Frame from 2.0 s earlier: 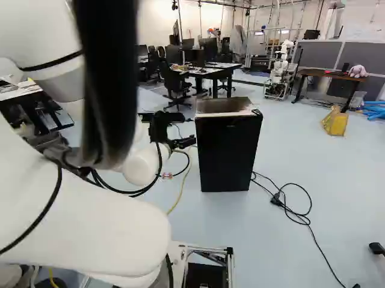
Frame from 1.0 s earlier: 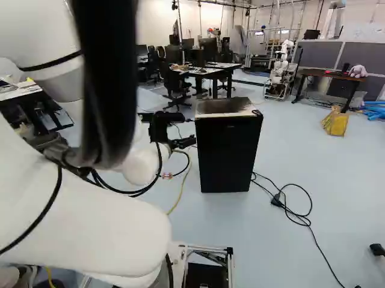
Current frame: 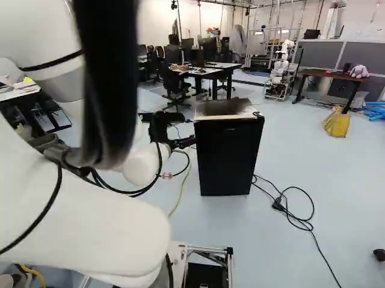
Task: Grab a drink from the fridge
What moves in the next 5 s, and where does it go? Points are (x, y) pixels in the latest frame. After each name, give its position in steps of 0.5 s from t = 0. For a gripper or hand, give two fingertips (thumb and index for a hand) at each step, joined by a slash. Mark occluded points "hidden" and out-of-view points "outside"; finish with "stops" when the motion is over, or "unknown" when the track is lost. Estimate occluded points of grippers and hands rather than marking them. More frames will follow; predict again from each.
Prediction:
black gripper with orange fingertips: (165, 131)/(195, 137) (165, 131)/(195, 137) (165, 131)/(195, 137) (165, 131)/(195, 137) (165, 131)/(195, 137) (165, 129)/(195, 135) (166, 128)/(196, 136) (169, 129)/(197, 138) (171, 132)/(198, 141) (174, 133)/(198, 143) (176, 135)/(198, 144)
human hand on the left: outside outside outside outside outside outside outside (2, 208)/(13, 214) (4, 212)/(15, 220) (10, 213)/(21, 221) (16, 213)/(28, 220)
human hand on the right: outside outside outside outside outside outside outside (7, 200)/(22, 203) (9, 204)/(24, 208) (14, 204)/(29, 209) (21, 204)/(35, 208)

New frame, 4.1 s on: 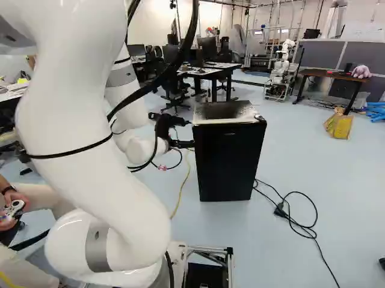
black gripper with orange fingertips: (172, 132)/(198, 142) (174, 134)/(198, 143) (176, 135)/(198, 144) (179, 137)/(198, 145) (181, 133)/(200, 142) (183, 129)/(201, 139) (184, 128)/(201, 138) (185, 127)/(202, 137) (187, 127)/(204, 137) (190, 126)/(206, 137) (192, 126)/(208, 137)
human hand on the left: (5, 214)/(16, 221) (11, 213)/(22, 220) (18, 212)/(29, 219) (24, 212)/(36, 218) stops
human hand on the right: (9, 205)/(25, 209) (16, 204)/(31, 209) (22, 204)/(37, 208) (29, 203)/(43, 207) (29, 203)/(43, 207) (28, 203)/(43, 207) (27, 203)/(43, 206) (25, 204)/(43, 206) stops

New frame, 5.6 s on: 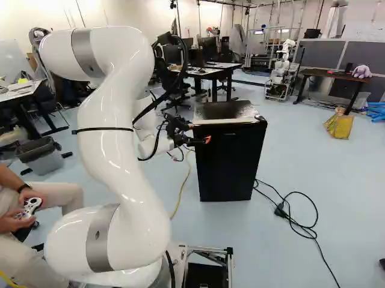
black mini fridge door: (228, 161) (229, 164) (229, 167) (230, 168) (230, 168) (232, 171) (233, 174) (236, 177) (241, 181) (247, 184) (254, 187)
black gripper with orange fingertips: (194, 127)/(211, 137) (196, 130)/(211, 141) (194, 134)/(211, 144) (195, 136)/(211, 146) (196, 136)/(213, 146) (203, 140)/(219, 153) (209, 143)/(225, 160) (217, 148)/(232, 167) (227, 157)/(241, 180) (240, 167)/(251, 194) (255, 170)/(265, 200)

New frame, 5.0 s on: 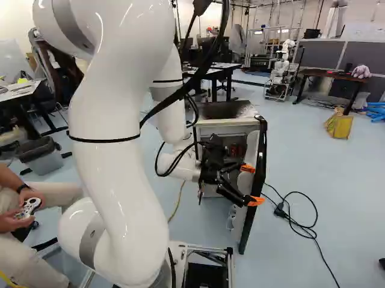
black mini fridge door: (254, 187) (262, 188) (270, 188) (279, 187) (283, 186) stops
black gripper with orange fingertips: (255, 170)/(265, 200) (270, 170)/(277, 202) (286, 170)/(292, 202) (302, 170)/(305, 203) (308, 172)/(310, 205) (295, 166)/(307, 197) (277, 160)/(295, 188) (255, 155)/(279, 178) (236, 153)/(266, 167) (219, 151)/(249, 161) (205, 151)/(234, 158)

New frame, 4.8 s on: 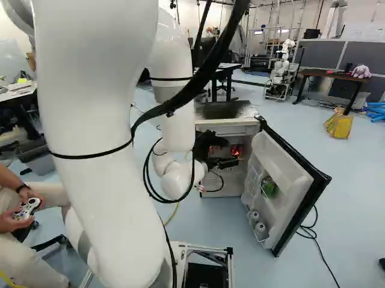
black gripper with orange fingertips: (210, 151)/(239, 158) (198, 151)/(227, 157) (191, 151)/(219, 158) (187, 151)/(215, 158) (189, 151)/(216, 158) (191, 151)/(218, 158) (195, 152)/(222, 158) (198, 152)/(226, 158) (201, 152)/(228, 157) (203, 152)/(231, 157) (205, 154)/(232, 158)

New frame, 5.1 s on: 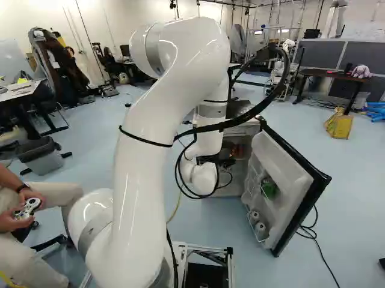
black gripper with orange fingertips: (205, 154)/(233, 158) (207, 157)/(235, 161) (209, 160)/(236, 164) (210, 162)/(236, 166) (210, 161)/(236, 165) (211, 159)/(237, 163) (212, 158)/(238, 161) (213, 156)/(238, 160) (214, 154)/(238, 158) (215, 153)/(239, 156) (216, 151)/(239, 155)
human hand on the left: (22, 208)/(33, 218) (22, 208)/(33, 218) (22, 209)/(32, 220) (19, 218)/(30, 229) (21, 225)/(32, 235) (19, 231)/(33, 241) (17, 239)/(31, 247) (20, 238)/(32, 246) stops
human hand on the right: (23, 204)/(41, 206) (24, 204)/(41, 206) (23, 205)/(41, 208) (20, 212)/(37, 217) (24, 218)/(41, 224) (26, 223)/(43, 227) (26, 230)/(42, 233) stops

